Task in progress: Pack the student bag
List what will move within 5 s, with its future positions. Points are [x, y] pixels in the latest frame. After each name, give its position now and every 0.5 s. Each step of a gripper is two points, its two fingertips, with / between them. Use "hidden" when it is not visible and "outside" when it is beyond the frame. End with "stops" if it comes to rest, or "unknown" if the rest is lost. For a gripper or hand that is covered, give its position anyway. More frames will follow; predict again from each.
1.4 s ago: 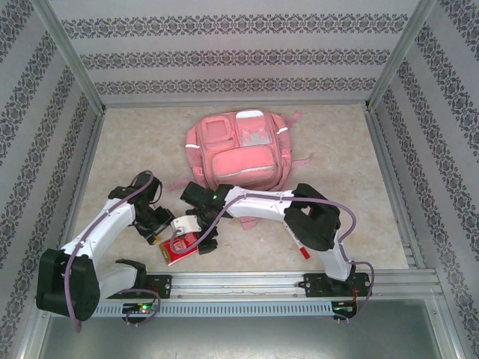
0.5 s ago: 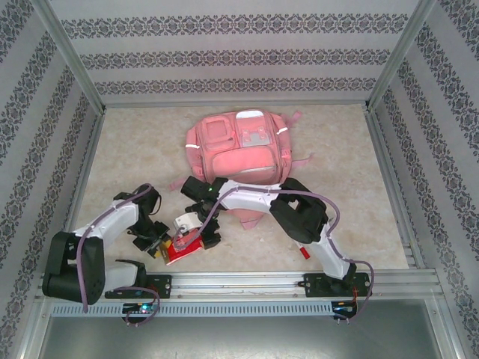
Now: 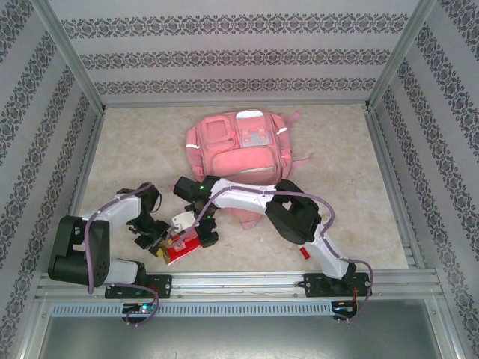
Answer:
red booklet: [186, 244] [187, 244] [187, 243] [188, 243] [219, 206] [255, 177] [308, 180] [308, 183] [276, 184] [244, 165] [250, 163]
robot's left gripper: [163, 255]/[169, 250] [163, 255]/[168, 250] [164, 255]/[169, 250] [164, 256]/[169, 250] [165, 230]/[174, 221] [208, 167]/[223, 172] [243, 169]/[252, 191] [249, 170]/[249, 170] [244, 138]/[244, 139] stops
robot's right gripper: [205, 242]/[195, 220] [187, 211]/[205, 202] [199, 234]/[217, 234] [192, 235]/[204, 237] [195, 224]/[196, 224] [282, 164]/[282, 165] [333, 179]/[333, 179] [322, 185]/[322, 185] [291, 184]/[291, 184] [252, 163]/[253, 164] [258, 157]/[269, 161]

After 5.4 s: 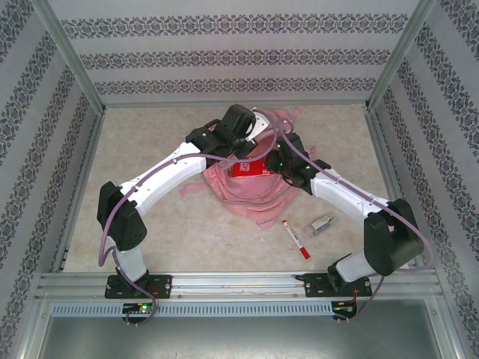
pink backpack: [248, 160] [248, 160] [247, 160] [246, 159] [245, 159] [244, 158] [243, 158] [242, 158] [239, 159] stops
red booklet: [252, 166] [252, 165] [250, 163] [247, 161] [245, 159] hidden hidden hidden hidden hidden hidden
robot's left gripper: [246, 136]/[246, 136] [247, 136]/[247, 137] [242, 134]/[242, 134] [243, 138]/[243, 138] [244, 138]/[244, 139] [245, 138]/[245, 138] [246, 138]/[246, 139] [249, 133]/[254, 138] [196, 139]/[215, 143] [197, 158]/[214, 156] [197, 163]/[203, 162]
robot's right gripper: [269, 159]/[274, 161] [261, 183]/[263, 183] [250, 163]/[253, 164] [254, 153]/[256, 154] [255, 155]/[259, 156] [256, 160]/[259, 161] [249, 147]/[252, 148] [266, 163]/[271, 166] [287, 182]/[298, 185] [291, 168]/[318, 171] [255, 186]/[263, 186]

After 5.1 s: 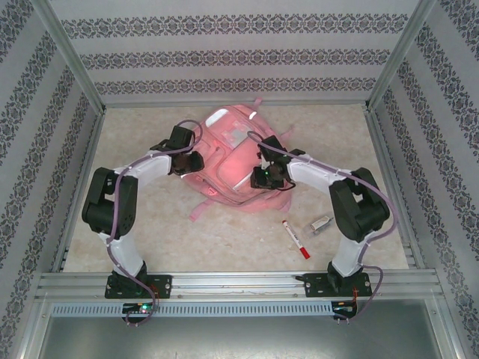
pink backpack: [237, 158] [230, 153] [225, 155] [224, 155] [224, 153] [225, 157] [223, 161] [222, 163] stops
robot's left gripper: [194, 167]/[200, 166] [190, 184]/[201, 183] [195, 176]/[201, 189] [198, 170]/[199, 191] [201, 170]/[201, 171] [208, 179]/[208, 179] [208, 183]/[209, 183] [207, 184]/[208, 185] [206, 186]/[207, 186] [208, 185]/[209, 186] [211, 186]/[211, 186]
robot's right gripper: [255, 184]/[261, 185] [254, 158]/[263, 159] [245, 171]/[255, 171] [244, 176]/[255, 178] [231, 177]/[242, 180] [214, 188]/[223, 189] [215, 178]/[223, 179] [220, 180]/[222, 180] [234, 182]/[234, 182] [222, 184]/[228, 185] [215, 186]/[223, 185]

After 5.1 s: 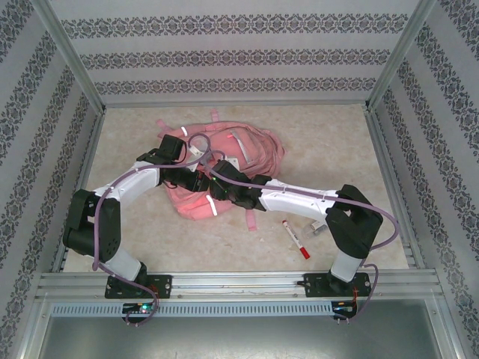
pink backpack: [221, 166] [221, 166] [221, 167] [221, 167] [219, 169] [217, 169] [221, 155] [226, 153] stops
robot's left gripper: [211, 186]/[211, 187] [211, 187]/[212, 187] [211, 187]/[212, 188] [211, 187]/[212, 188] [208, 189]/[208, 190] [203, 194]/[203, 195] [186, 158]/[192, 164] [189, 189]/[198, 185] [200, 193]/[208, 185] stops
robot's right gripper: [216, 186]/[225, 185] [218, 187]/[227, 187] [224, 187]/[231, 186] [225, 188]/[227, 188] [235, 187]/[236, 187] [266, 192]/[267, 192] [257, 192]/[257, 192] [247, 195]/[256, 194] [248, 191]/[258, 187] [248, 197]/[256, 195] [248, 197]/[254, 196]

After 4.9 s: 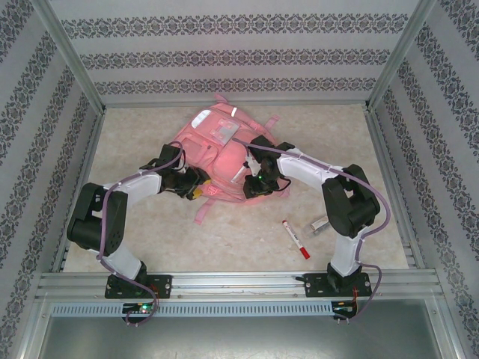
pink backpack: [228, 154] [228, 153] [228, 151] [224, 155] [222, 159] [218, 164] [217, 164] [216, 159] [217, 151] stops
robot's left gripper: [202, 191]/[210, 182] [203, 194]/[210, 185] [188, 176]/[195, 168] [176, 175]/[185, 167] [188, 195]/[198, 185] [186, 198]/[194, 187] [189, 192]/[189, 192] [177, 179]/[177, 179] [152, 142]/[161, 135] [162, 188]/[172, 179] [166, 186]/[166, 186]
robot's right gripper: [249, 197]/[255, 196] [251, 196]/[251, 196] [256, 187]/[256, 187] [230, 187]/[230, 187] [215, 190]/[215, 190] [204, 196]/[204, 196] [224, 196]/[224, 196] [245, 185]/[245, 185] [205, 181]/[205, 181] [196, 184]/[196, 184] [223, 186]/[223, 186]

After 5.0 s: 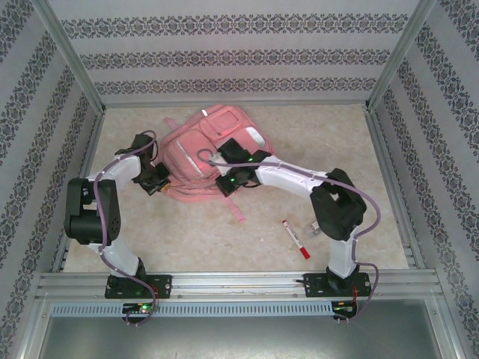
pink backpack: [215, 153] [215, 151] [219, 153] [217, 153] [218, 153] [220, 154] [222, 156] [222, 158] [225, 159] [231, 161] [237, 163]
robot's left gripper: [166, 186]/[166, 186] [170, 186]/[171, 185] [185, 189]/[192, 185] [190, 163]/[200, 159] [170, 168]/[178, 161] [167, 190]/[175, 183] [175, 193]/[179, 191] [179, 198]/[182, 196] [184, 201]/[186, 199] [194, 207]/[196, 205] [201, 207]/[204, 205]
robot's right gripper: [222, 186]/[222, 186] [251, 172]/[256, 170] [249, 170]/[258, 167] [232, 176]/[243, 172] [228, 183]/[236, 174] [234, 189]/[240, 176] [232, 190]/[235, 182] [232, 191]/[232, 189] [230, 191]/[230, 191] [230, 190]/[230, 190] [228, 198]/[228, 198]

